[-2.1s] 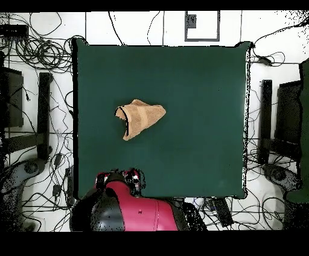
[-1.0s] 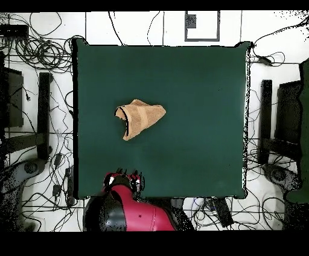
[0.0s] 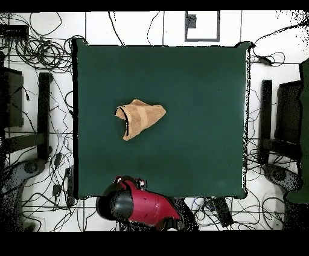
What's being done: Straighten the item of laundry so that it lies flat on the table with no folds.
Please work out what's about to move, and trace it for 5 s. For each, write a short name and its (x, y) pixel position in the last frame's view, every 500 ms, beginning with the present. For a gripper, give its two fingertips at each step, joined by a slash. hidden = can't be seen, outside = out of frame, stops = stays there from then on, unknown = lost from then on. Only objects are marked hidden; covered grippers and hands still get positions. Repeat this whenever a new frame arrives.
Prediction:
robot gripper: (127, 181)/(140, 184) (128, 177)/(141, 179) (127, 169)/(139, 172) (128, 155)/(140, 157) (132, 135)/(144, 137) (131, 129)/(143, 130) (129, 127)/(141, 129) (124, 126)/(135, 127) (120, 124)/(131, 124) (120, 121)/(132, 122) (122, 117)/(134, 118)

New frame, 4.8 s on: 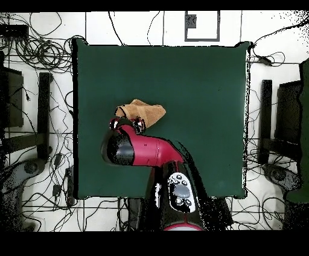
robot gripper: (124, 118)/(135, 120) (120, 114)/(131, 115) (117, 113)/(129, 114) (126, 117)/(137, 118) (123, 118)/(133, 118) (123, 118)/(129, 119) (125, 118)/(128, 119) (129, 117)/(132, 117) (138, 115)/(142, 115) (144, 120)/(147, 120) (142, 126)/(145, 127)

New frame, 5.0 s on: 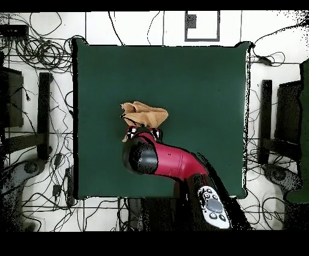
tan towel: (142, 119) (142, 120) (144, 122) (146, 121) (147, 122) (149, 126) (152, 131) (156, 134) stops
robot gripper: (142, 126)/(145, 127) (145, 130)/(149, 131) (154, 128)/(157, 128) (160, 126)/(163, 127) (163, 127)/(166, 127) (165, 129)/(167, 129) (168, 133)/(170, 131) (172, 136)/(173, 133) (172, 135)/(173, 133) (170, 134)/(171, 132) (168, 133)/(168, 131)

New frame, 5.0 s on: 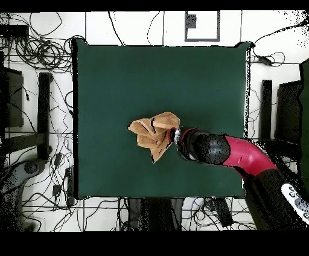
tan towel: (156, 134) (157, 134) (157, 133) (158, 132) (160, 132) (161, 136) (162, 136) (166, 137) (170, 139) stops
robot gripper: (168, 133)/(168, 131) (168, 132)/(168, 129) (168, 131)/(169, 129) (169, 130)/(170, 128) (172, 126)/(173, 124) (175, 123)/(176, 121) (179, 122)/(180, 119) (188, 121)/(189, 118) (194, 126)/(195, 116) (196, 126)/(197, 115) (191, 129)/(190, 117)

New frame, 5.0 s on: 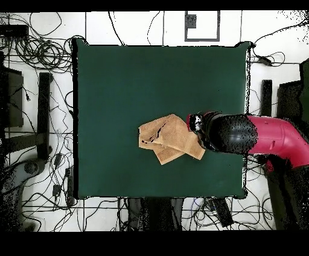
robot gripper: (191, 129)/(190, 117) (182, 134)/(182, 122) (176, 138)/(176, 126) (170, 137)/(170, 125) (157, 136)/(156, 124) (151, 136)/(148, 125) (149, 131)/(146, 120) (150, 131)/(147, 120) (148, 130)/(144, 119) (147, 131)/(144, 120) (151, 133)/(148, 122)

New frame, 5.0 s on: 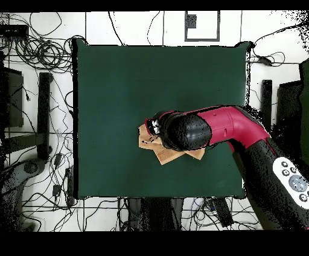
robot gripper: (151, 133)/(148, 122) (146, 143)/(142, 132) (144, 148)/(142, 137) (145, 147)/(149, 137) (145, 147)/(150, 137) (143, 145)/(150, 136) (141, 145)/(148, 137) (141, 145)/(148, 137) (146, 146)/(153, 138) stops

